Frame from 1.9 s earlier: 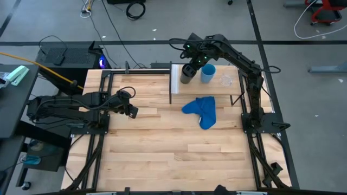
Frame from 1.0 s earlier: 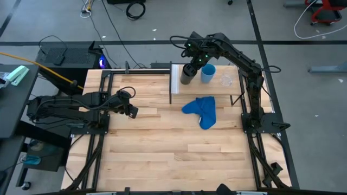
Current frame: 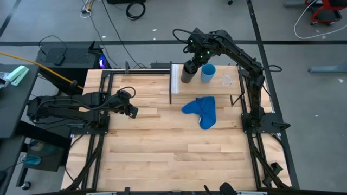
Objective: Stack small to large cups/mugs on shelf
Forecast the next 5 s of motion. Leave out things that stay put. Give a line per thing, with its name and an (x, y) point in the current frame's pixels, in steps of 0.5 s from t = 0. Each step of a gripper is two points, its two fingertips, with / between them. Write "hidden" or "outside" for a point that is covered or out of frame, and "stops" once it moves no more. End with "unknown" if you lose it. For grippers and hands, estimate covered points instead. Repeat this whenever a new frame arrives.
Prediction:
robot's right gripper: (194, 66)/(195, 65) (194, 66)/(195, 65) (194, 66)/(196, 65) (193, 65)/(195, 63) (199, 62)/(201, 61) (225, 65)/(226, 63) (237, 77)/(238, 75) (214, 110)/(212, 107) (229, 104)/(226, 102) (255, 94)/(252, 91) (262, 91)/(259, 89)

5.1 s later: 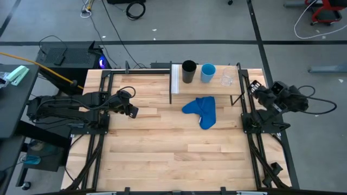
robot's left gripper: (135, 109)/(136, 109) (136, 109)/(136, 109) (136, 109)/(136, 109) (135, 106)/(136, 107) (140, 102)/(140, 103) (136, 65)/(136, 66) (108, 69)/(109, 69) (103, 77)/(104, 78) (117, 82)/(117, 83) (126, 89)/(127, 89) (131, 94)/(131, 94)
robot's right gripper: (258, 92)/(256, 89) (242, 102)/(240, 100) (235, 107)/(233, 105) (235, 107)/(233, 105) (235, 107)/(233, 105) (235, 107)/(233, 105) (235, 107)/(233, 105) (235, 106)/(233, 105) (235, 106)/(233, 105) (234, 107)/(232, 106) (223, 115)/(222, 113)

